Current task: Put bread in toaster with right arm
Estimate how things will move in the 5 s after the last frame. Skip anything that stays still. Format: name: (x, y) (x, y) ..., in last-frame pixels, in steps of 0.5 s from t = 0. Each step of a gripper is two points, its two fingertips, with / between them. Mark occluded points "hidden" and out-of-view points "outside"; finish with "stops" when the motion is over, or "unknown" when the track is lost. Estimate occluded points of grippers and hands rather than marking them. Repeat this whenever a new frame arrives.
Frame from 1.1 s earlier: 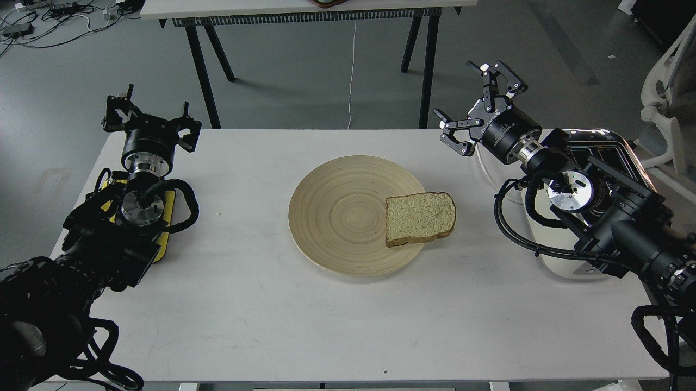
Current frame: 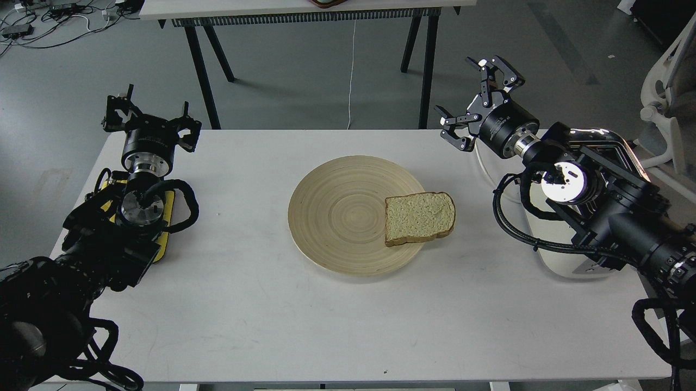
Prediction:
slice of bread: (420, 218) (420, 218) (420, 218) (420, 218) (419, 218) (418, 218) (416, 217) (413, 214) (415, 191) (422, 148) (512, 121)
robot's right gripper: (469, 64)/(440, 107) (455, 107)/(444, 149) (466, 146)/(461, 186) (473, 166)/(471, 205) (468, 185)/(468, 221) (445, 193)/(447, 219) (445, 200)/(446, 217) (443, 207)/(443, 215) (438, 191)/(438, 198) (451, 132)/(451, 139) (583, 47)/(583, 55)

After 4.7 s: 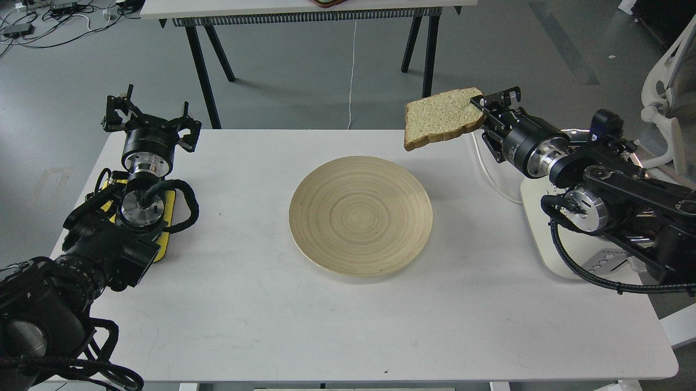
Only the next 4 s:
slice of bread: (443, 117) (542, 123) (640, 128) (649, 142) (630, 157) (614, 163) (596, 174) (588, 176) (588, 176)
robot's right gripper: (473, 105)/(473, 113) (645, 28)/(646, 37) outside (681, 112)/(686, 117) (657, 129)/(663, 134) (636, 139)/(644, 146) (613, 132)/(643, 158) (545, 110)/(561, 144) (454, 89)/(446, 132)

